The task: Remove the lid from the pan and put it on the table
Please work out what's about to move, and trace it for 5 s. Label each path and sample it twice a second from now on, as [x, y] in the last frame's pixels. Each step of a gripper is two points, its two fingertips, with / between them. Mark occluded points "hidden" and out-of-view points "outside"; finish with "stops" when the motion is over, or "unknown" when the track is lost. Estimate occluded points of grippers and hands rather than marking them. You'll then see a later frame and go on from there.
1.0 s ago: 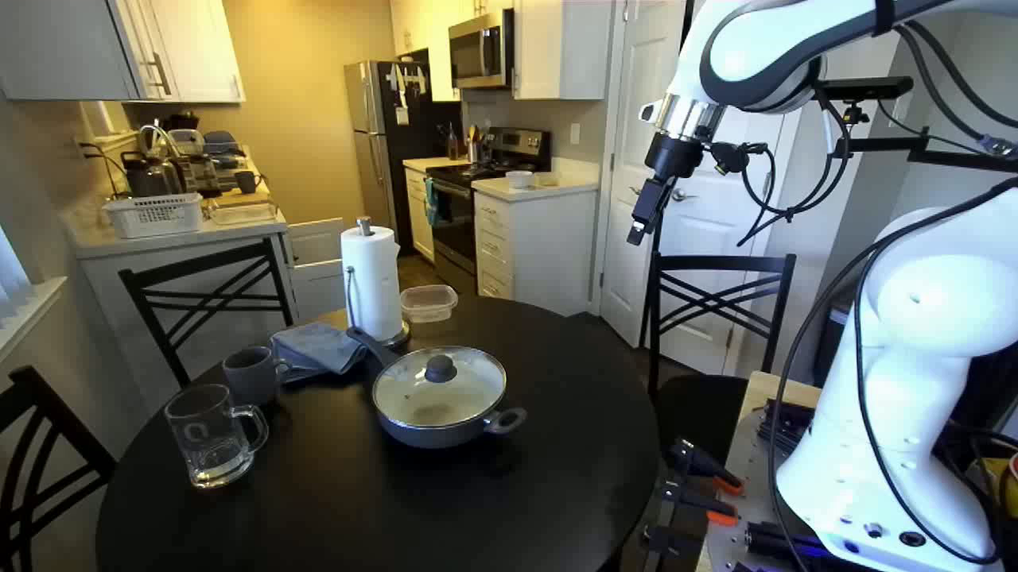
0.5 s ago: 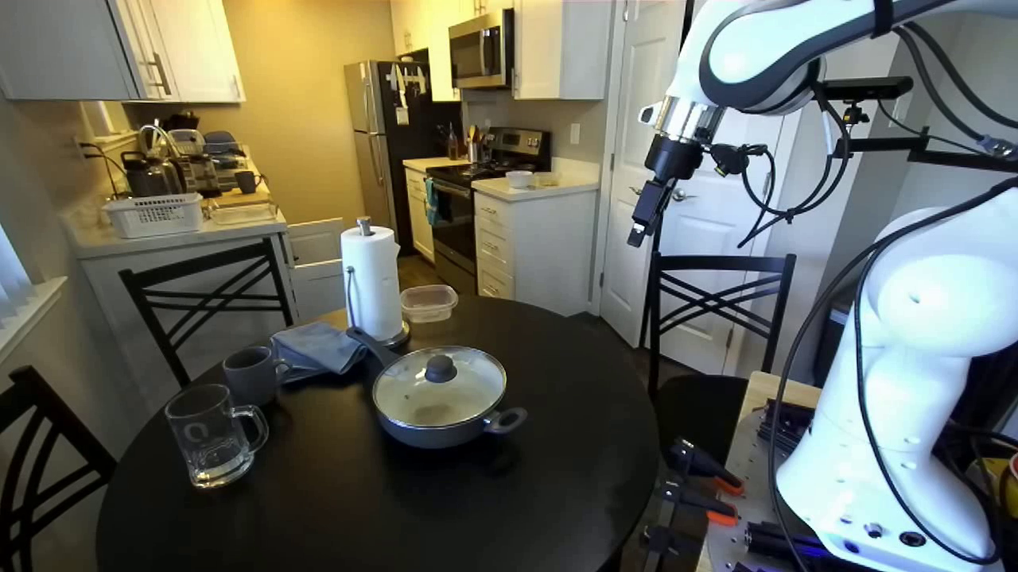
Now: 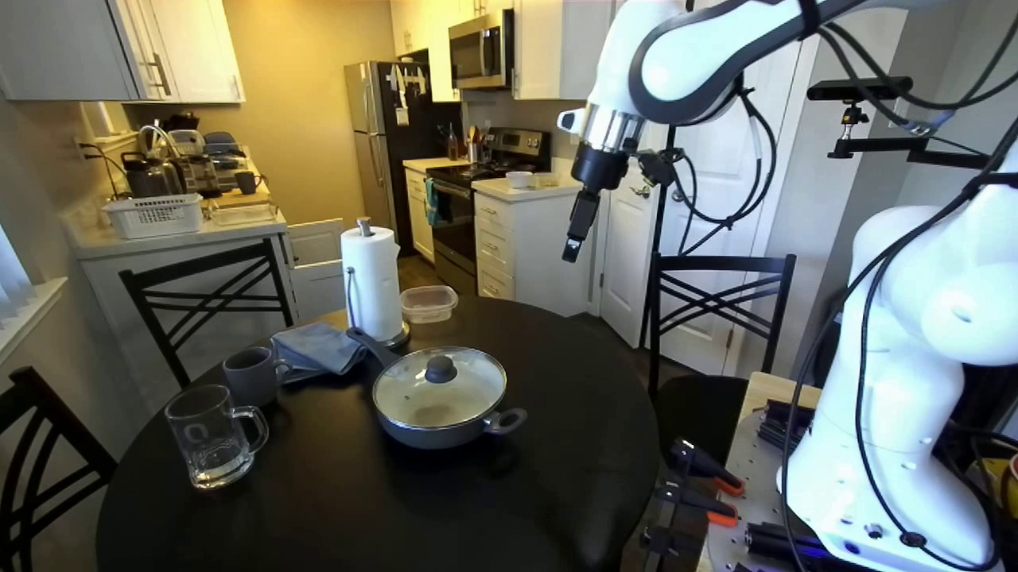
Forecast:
gripper: [573, 243]/[568, 260] [505, 278]/[505, 299] [464, 300]/[464, 321] [463, 301]/[461, 322] [454, 321]/[437, 344] [454, 326]/[431, 346] [446, 326]/[419, 344] [451, 343]/[424, 361] [451, 354]/[423, 372] stops

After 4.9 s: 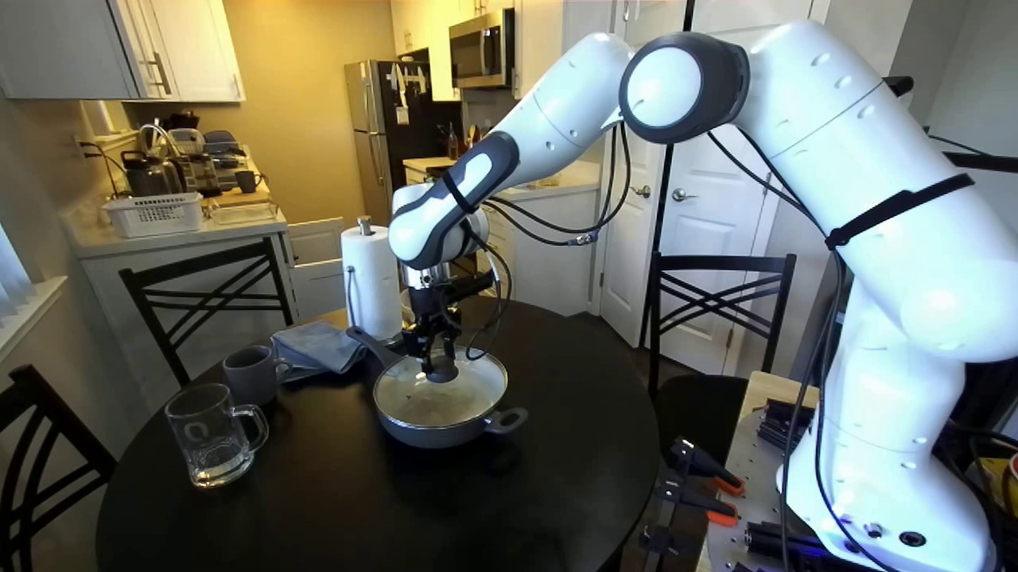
glass lid with gray knob: [441, 386] [441, 386] [441, 386] [439, 384] [437, 383] [432, 371] [441, 349] [481, 334] [523, 336] [562, 339] [553, 352]
gripper: [450, 359]/[429, 372] [455, 353]/[426, 371] [457, 358]/[429, 375] [451, 363]/[432, 374] [449, 362]/[430, 372] [442, 351]/[422, 361] [449, 329]/[428, 337] [492, 315]/[472, 321] [542, 319]/[521, 323] [575, 323]/[554, 326] [564, 339]/[544, 341]

